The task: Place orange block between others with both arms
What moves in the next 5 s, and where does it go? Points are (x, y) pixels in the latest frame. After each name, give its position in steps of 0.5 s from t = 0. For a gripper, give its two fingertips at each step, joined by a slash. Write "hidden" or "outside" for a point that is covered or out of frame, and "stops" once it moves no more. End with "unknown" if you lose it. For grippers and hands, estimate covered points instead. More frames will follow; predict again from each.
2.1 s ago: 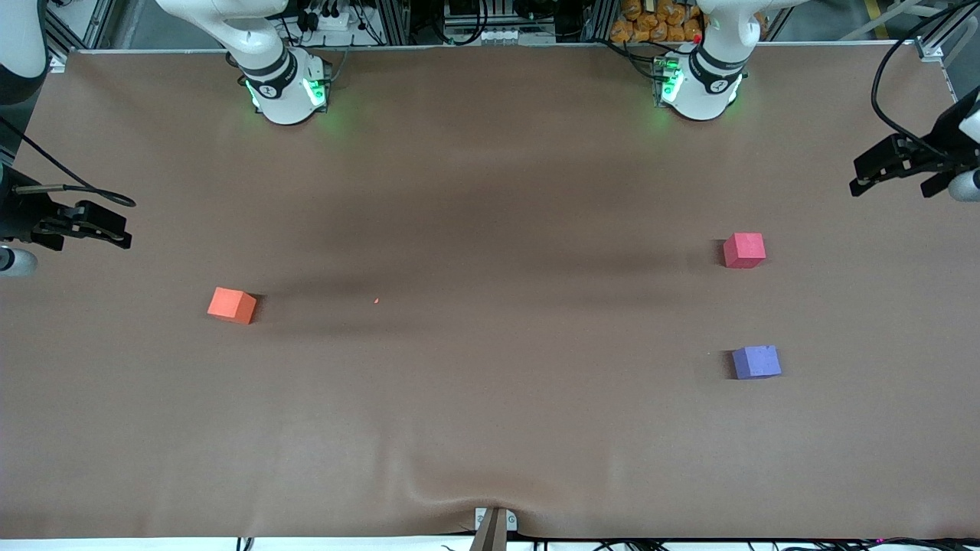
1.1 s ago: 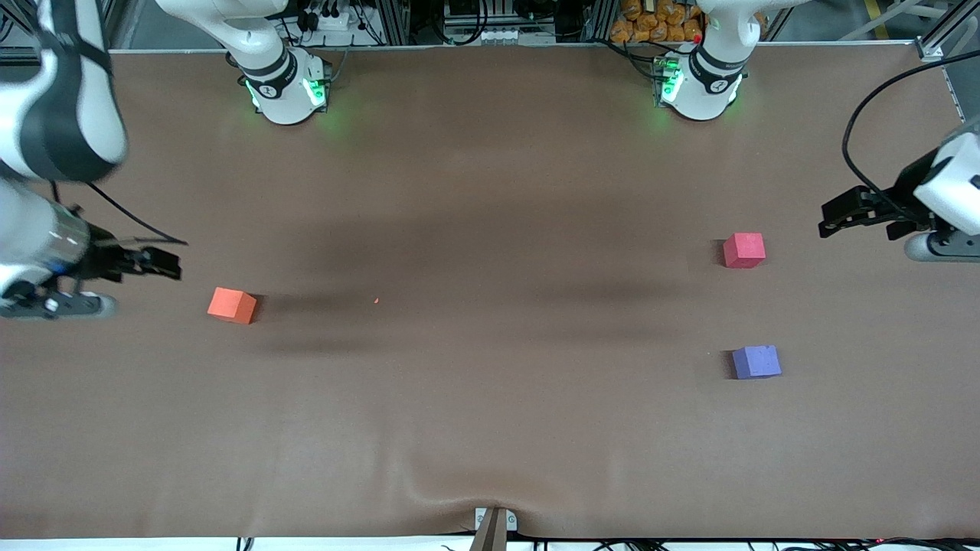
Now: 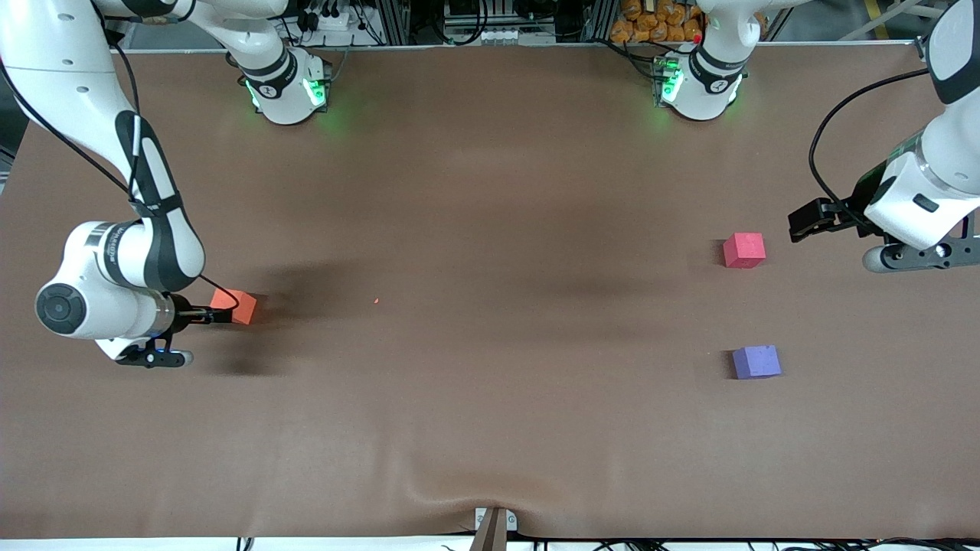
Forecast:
orange block: (233, 308) (233, 308) (232, 308) (230, 309) (236, 330) (388, 298) (485, 258) (530, 250) (542, 258) stops
robot's left gripper: (795, 236)/(856, 231) (793, 239)/(854, 233) (790, 242)/(850, 236) (790, 242)/(849, 236) (788, 243)/(847, 238) (772, 277)/(825, 271) (764, 296)/(813, 290) (770, 295)/(818, 288) (761, 296)/(809, 289) (730, 297)/(777, 293) (670, 294)/(716, 287)
robot's right gripper: (186, 314)/(226, 316) (196, 312)/(235, 316) (203, 310)/(241, 314) (221, 305)/(244, 308) (213, 334)/(240, 334) (392, 289)/(417, 282) (479, 255)/(502, 252) (521, 246)/(544, 245) (534, 255)/(557, 255) (533, 260)/(568, 259) (498, 259)/(540, 255)

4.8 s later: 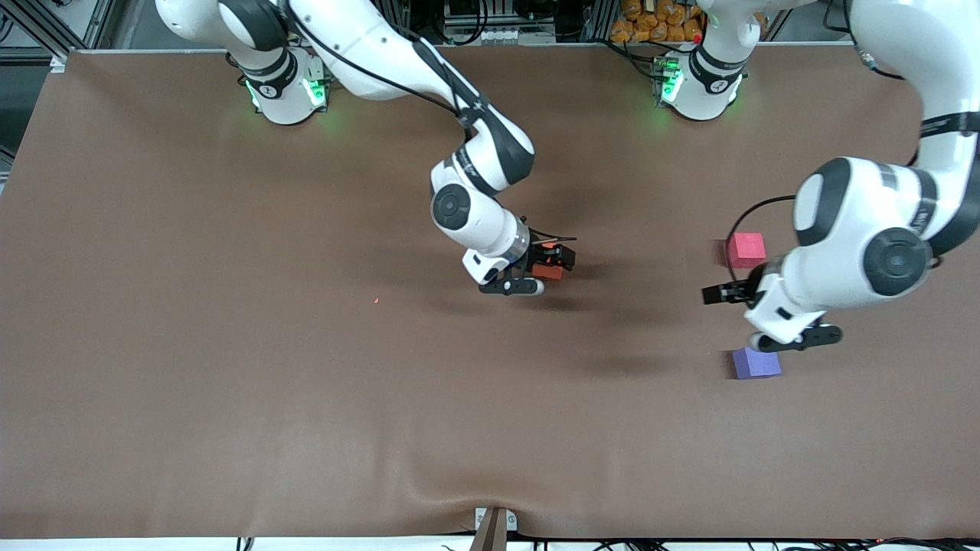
orange block: (548, 262) (550, 259) (550, 259) hidden hidden hidden (670, 303) (778, 299) (796, 294) (781, 298) (768, 303)
robot's left gripper: (707, 297)/(754, 290) (619, 290)/(664, 288) (556, 277)/(599, 282) (533, 260)/(574, 264) (529, 254)/(566, 257) (535, 261)/(559, 262) (658, 305)/(684, 300) (774, 301)/(800, 298) (785, 295)/(811, 292) (767, 298)/(792, 297) (755, 306)/(780, 305)
robot's right gripper: (531, 267)/(569, 265) (416, 231)/(463, 227) (226, 198)/(273, 198) (119, 206)/(171, 202) (75, 206)/(127, 202) (35, 222)/(95, 215) (23, 232)/(87, 225) (40, 232)/(103, 228) (43, 230)/(105, 230) (45, 226)/(107, 227) (50, 223)/(112, 224)

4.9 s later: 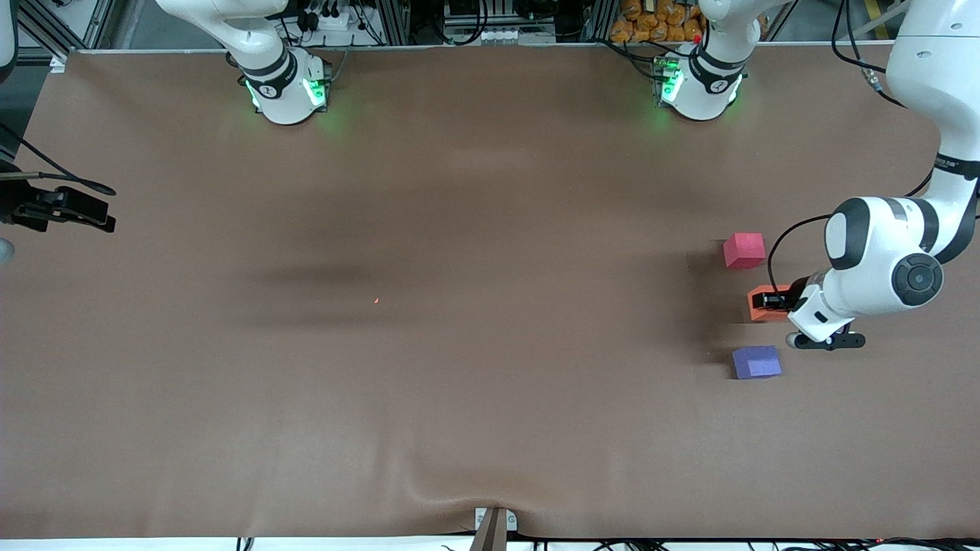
robot's left gripper: (757, 304)/(782, 303) (752, 309)/(777, 308) (748, 310)/(772, 310) (743, 310)/(768, 310) (740, 310)/(765, 311) (739, 310)/(764, 310) (738, 310)/(762, 310) (736, 310)/(763, 311) (729, 311)/(767, 311) (737, 317)/(776, 317) (746, 318)/(787, 318)
robot's right gripper: (49, 225)/(110, 226) (52, 222)/(113, 222) (52, 221)/(113, 222) (52, 221)/(114, 222) (52, 221)/(114, 222) (52, 221)/(114, 222) (52, 221)/(114, 222) (54, 221)/(115, 222) (59, 223)/(119, 223) (57, 222)/(118, 223) (43, 196)/(107, 195)

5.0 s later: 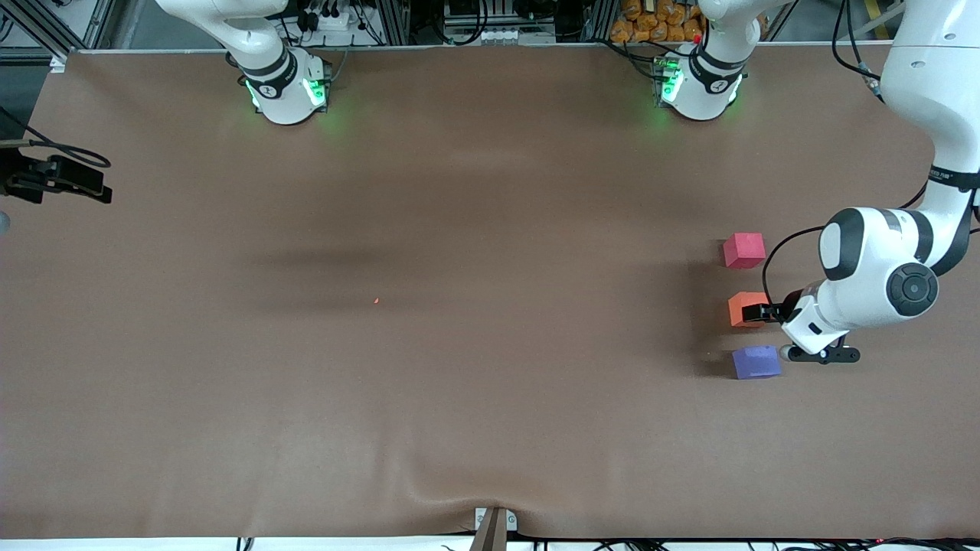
robot's left gripper: (746, 318)/(787, 318) (754, 318)/(796, 319) (771, 318)/(816, 318) (779, 318)/(825, 318) (779, 317)/(826, 316) (773, 314)/(819, 314) (768, 313)/(814, 313) (750, 314)/(795, 315) (712, 319)/(758, 316) (706, 318)/(754, 315) (717, 295)/(770, 293)
robot's right gripper: (44, 196)/(107, 196) (37, 183)/(102, 183) (45, 214)/(108, 213) (65, 217)/(122, 217) (47, 217)/(108, 217) stops

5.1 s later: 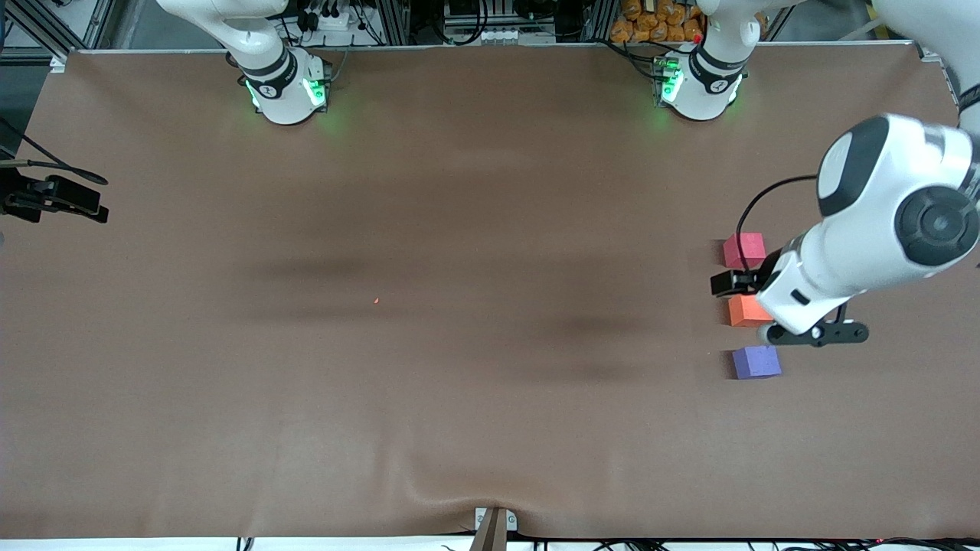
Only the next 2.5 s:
robot's left gripper: (719, 291)/(773, 289) (755, 263)/(816, 259) (825, 231)/(893, 222) (852, 217)/(925, 209) (889, 199)/(960, 200) (861, 172)/(929, 175)
robot's right gripper: (42, 216)/(103, 216) (31, 209)/(95, 209) (28, 150)/(93, 150) (55, 174)/(117, 171) (48, 203)/(111, 202) (35, 207)/(100, 206)

